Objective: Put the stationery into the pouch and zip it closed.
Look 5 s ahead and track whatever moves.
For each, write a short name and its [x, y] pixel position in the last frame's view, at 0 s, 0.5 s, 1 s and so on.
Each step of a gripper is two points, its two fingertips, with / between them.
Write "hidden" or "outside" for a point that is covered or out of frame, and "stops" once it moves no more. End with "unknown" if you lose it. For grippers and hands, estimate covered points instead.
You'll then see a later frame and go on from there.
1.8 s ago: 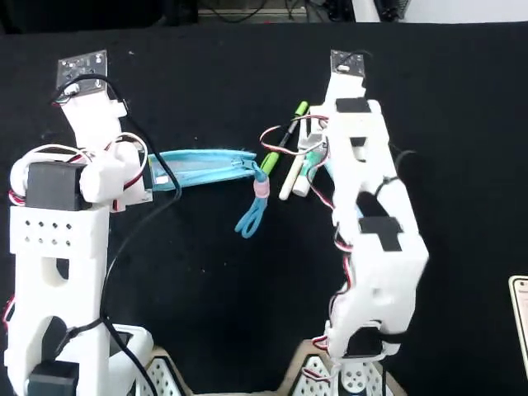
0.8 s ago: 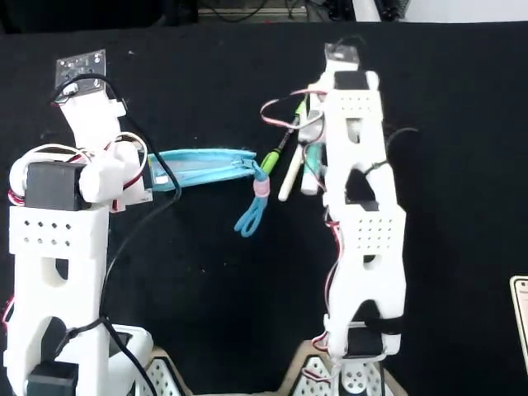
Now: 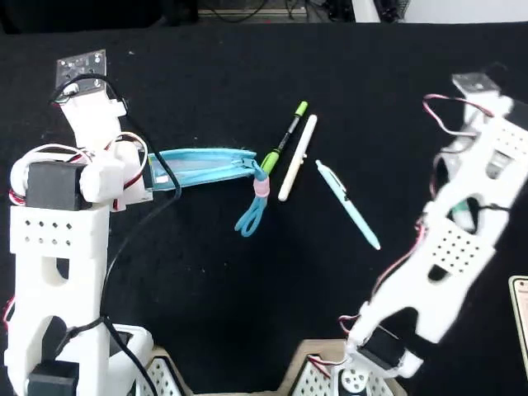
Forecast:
teal and white glue stick: [457, 196] [487, 231] hidden hidden hidden [428, 238] hidden [409, 201] [310, 179] [205, 148] [197, 149]
right gripper: [446, 173]/[460, 172] [478, 212]/[493, 215] [455, 221]/[470, 226] [429, 217]/[446, 223] [426, 215]/[449, 224] [423, 218]/[446, 227] [421, 215]/[438, 221] [408, 188]/[424, 192] [294, 156]/[319, 145] [183, 132]/[209, 115] [177, 132]/[200, 116]

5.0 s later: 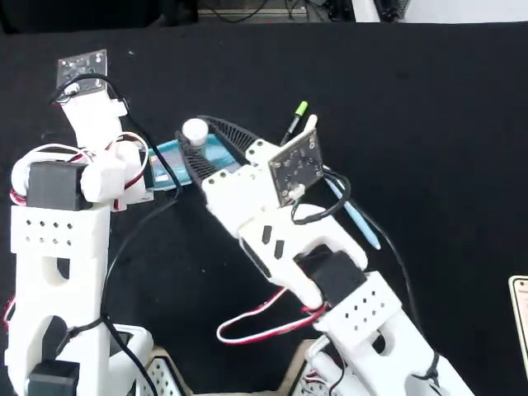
blue zipper pouch: [198, 160] [200, 172] stops
teal and white glue stick: [197, 149] [202, 174] [200, 172] stops
light blue pen: [348, 205] [348, 205] [348, 205] [348, 205] [347, 205] [347, 205] [363, 197] [328, 180] [244, 162] [202, 155] [197, 138]
right gripper: [177, 132]/[200, 116] [194, 166]/[236, 136] [259, 170]/[295, 151] [323, 175]/[353, 167] [326, 176]/[348, 169] [328, 176]/[342, 172] [348, 164]/[360, 161] [316, 144]/[335, 136] [232, 133]/[257, 118] [189, 130]/[213, 116] [184, 110]/[208, 96]

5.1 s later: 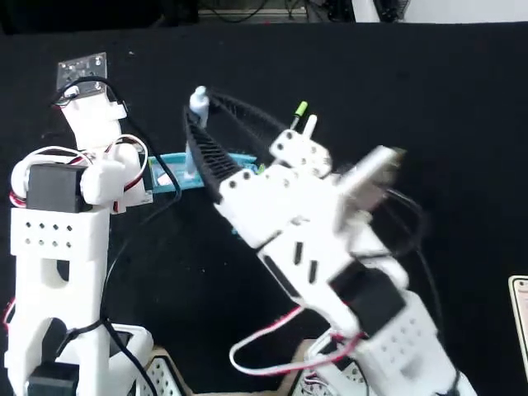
light blue pen: [196, 134] [194, 150] hidden hidden hidden hidden hidden hidden hidden hidden hidden
white pen: [298, 158] [298, 158] [298, 158] [298, 158] [298, 158] [298, 158] [330, 150] [344, 144] [316, 142] [269, 141] [222, 140]
right gripper: [184, 106]/[208, 91] [182, 136]/[200, 125] [225, 132]/[256, 111] [276, 115]/[303, 102] [290, 122]/[309, 118] [305, 130]/[315, 134] [329, 117]/[340, 119] [339, 105]/[351, 105] [313, 103]/[327, 100] [271, 106]/[286, 98] [228, 109]/[245, 97]

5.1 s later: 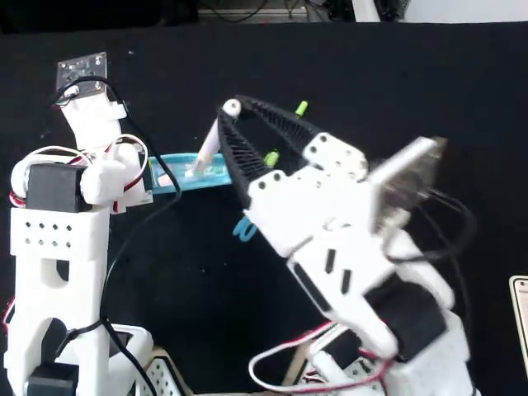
white pen: [213, 140] [202, 162] [195, 176] stops
green and black pen: [285, 139] [285, 139] [285, 139] [285, 139] [285, 139] [290, 141] [303, 147] [321, 154] [347, 164] hidden hidden
right gripper: [219, 110]/[237, 97] [216, 127]/[240, 110] [224, 135]/[250, 120] [249, 129]/[270, 121] [273, 122]/[290, 123] [293, 119]/[306, 125] [305, 123]/[317, 127] [320, 129]/[330, 130] [336, 142]/[347, 141] [337, 147]/[349, 146] [343, 143]/[354, 142]

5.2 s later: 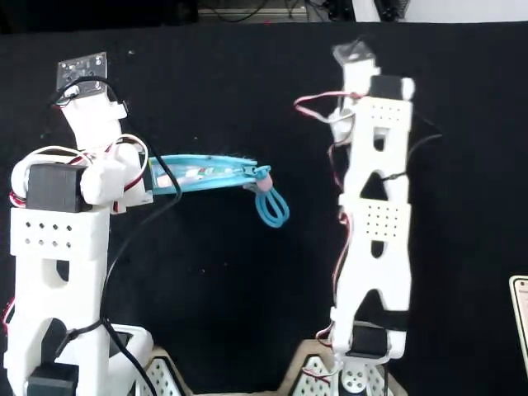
blue zipper pouch: [201, 174] [201, 174] [201, 174] [201, 174] [201, 175] [201, 176] [202, 180] [203, 178] [199, 178] [184, 170] [186, 176]
green and black pen: hidden [369, 156] [327, 177] [255, 171] [197, 144] [183, 147] [187, 178] [196, 184] [195, 181] hidden hidden
left gripper: [139, 177]/[139, 167] [139, 177]/[139, 167] [139, 177]/[139, 167] [139, 177]/[139, 167] [139, 178]/[139, 168] [139, 179]/[139, 169] [139, 180]/[139, 170] [141, 181]/[141, 171] [138, 179]/[138, 169] [118, 175]/[118, 165] [122, 176]/[123, 166]
right gripper: [345, 141]/[356, 141] [366, 118]/[378, 118] [319, 140]/[338, 133] [252, 136]/[279, 126] [190, 111]/[214, 99] [177, 119]/[198, 109] [188, 173]/[203, 161] [187, 195]/[212, 163] [249, 192]/[288, 160] [236, 216]/[270, 184] [227, 222]/[259, 192]

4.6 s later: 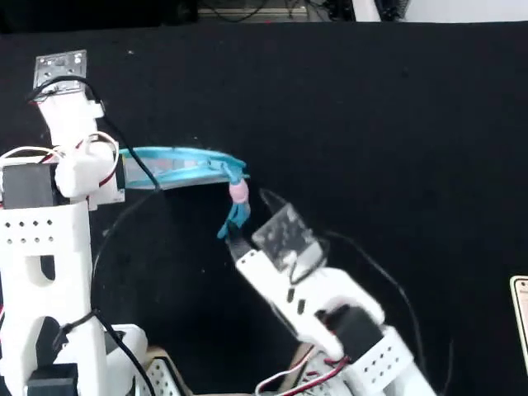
blue zipper pouch: [181, 167] [187, 178] [191, 184] [192, 185] [193, 186] [194, 188] [194, 188] [194, 187] [194, 188] [195, 188] [191, 172]
teal and white glue stick: hidden hidden [190, 183] [192, 183] [192, 184] [193, 186] [193, 186] [193, 185] [193, 185] [194, 186] [191, 172]
white pen: hidden hidden [186, 184] [188, 185] [188, 186] [189, 188] [189, 188] [189, 187] [189, 188] [190, 188] [186, 173]
left gripper: [114, 174]/[114, 164] [125, 177]/[126, 167] [132, 179]/[133, 169] [133, 179]/[135, 169] [134, 180]/[136, 170] [135, 181]/[137, 172] [136, 181]/[138, 172] [136, 181]/[138, 172] [136, 183]/[138, 174] [137, 183]/[138, 173] [132, 166]/[134, 156]
right gripper: [229, 222]/[261, 190] [226, 222]/[259, 192] [229, 219]/[261, 193] [235, 214]/[261, 194] [236, 214]/[251, 201] [242, 216]/[262, 196] [237, 211]/[257, 189] [235, 210]/[250, 196] [238, 210]/[250, 199] [239, 211]/[251, 199] [238, 200]/[251, 191]

